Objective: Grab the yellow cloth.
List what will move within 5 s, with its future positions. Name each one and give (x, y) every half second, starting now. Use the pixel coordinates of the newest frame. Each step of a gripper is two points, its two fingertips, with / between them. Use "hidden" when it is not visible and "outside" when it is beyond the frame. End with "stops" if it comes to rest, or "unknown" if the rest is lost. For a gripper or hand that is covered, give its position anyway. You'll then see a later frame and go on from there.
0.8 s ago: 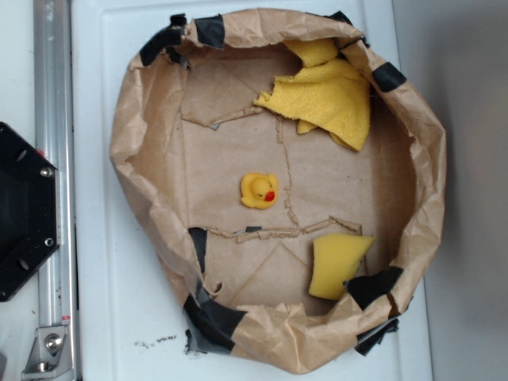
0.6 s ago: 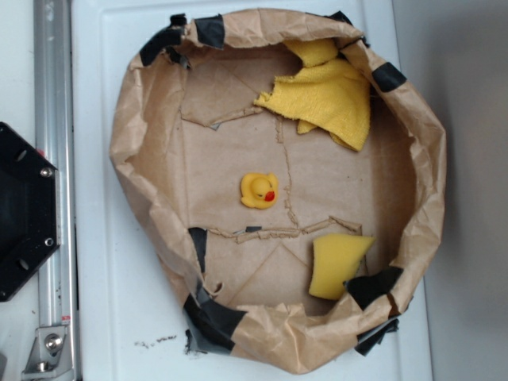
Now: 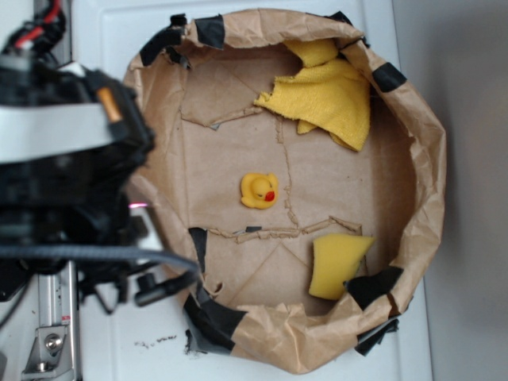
black robot gripper: (141, 216)/(115, 97) (278, 205)/(261, 98) (327, 190)/(317, 94) (340, 187)/(331, 88) (359, 171)/(347, 81) (343, 158)/(327, 71) (319, 143)/(302, 59) (317, 142)/(299, 62) (323, 141)/(308, 77) (332, 129)/(322, 90) (336, 114)/(331, 94)

